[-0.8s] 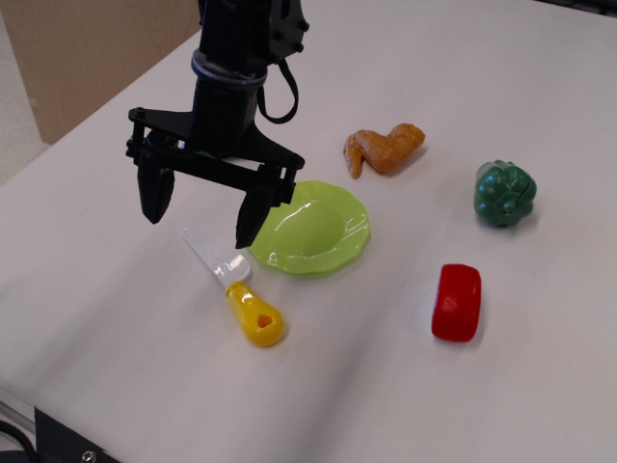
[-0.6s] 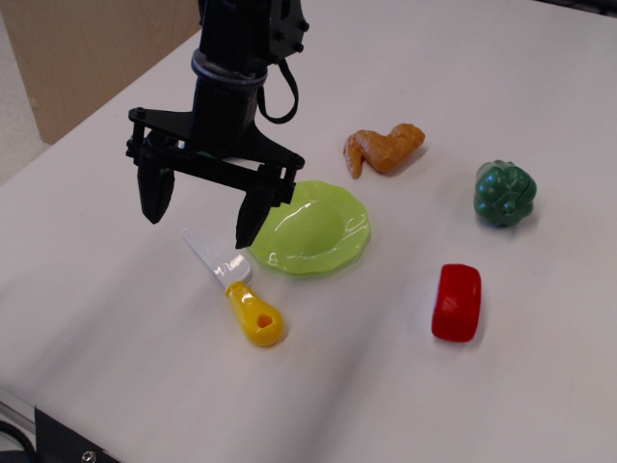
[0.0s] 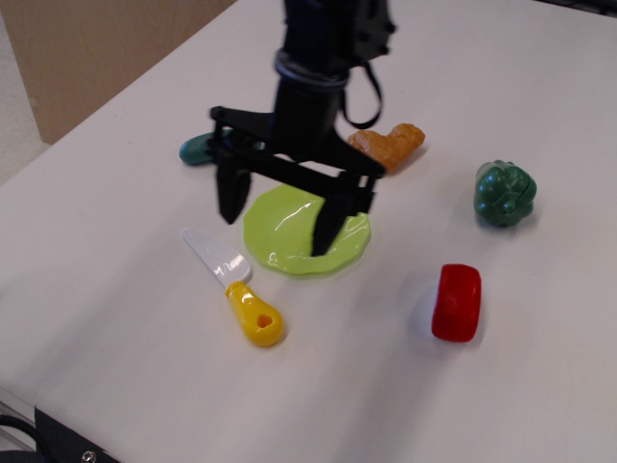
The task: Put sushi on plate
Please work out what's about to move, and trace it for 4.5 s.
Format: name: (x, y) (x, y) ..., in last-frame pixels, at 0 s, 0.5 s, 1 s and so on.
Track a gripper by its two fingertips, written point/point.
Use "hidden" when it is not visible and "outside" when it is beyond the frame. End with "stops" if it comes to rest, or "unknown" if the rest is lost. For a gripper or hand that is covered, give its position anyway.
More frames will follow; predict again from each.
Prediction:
red and white sushi: (456, 303) (456, 303) (456, 303) (459, 304) (451, 298) (402, 270) (339, 236) (290, 211) (295, 220) (297, 224)
black robot gripper: (229, 224)/(316, 256) (342, 237)/(430, 269) (391, 282)/(476, 317) (416, 312)/(491, 343) (410, 317)/(472, 341) (364, 292)/(420, 310) (307, 262)/(360, 273) (259, 235)/(315, 241) (254, 224)/(326, 231) (254, 198)/(335, 207)

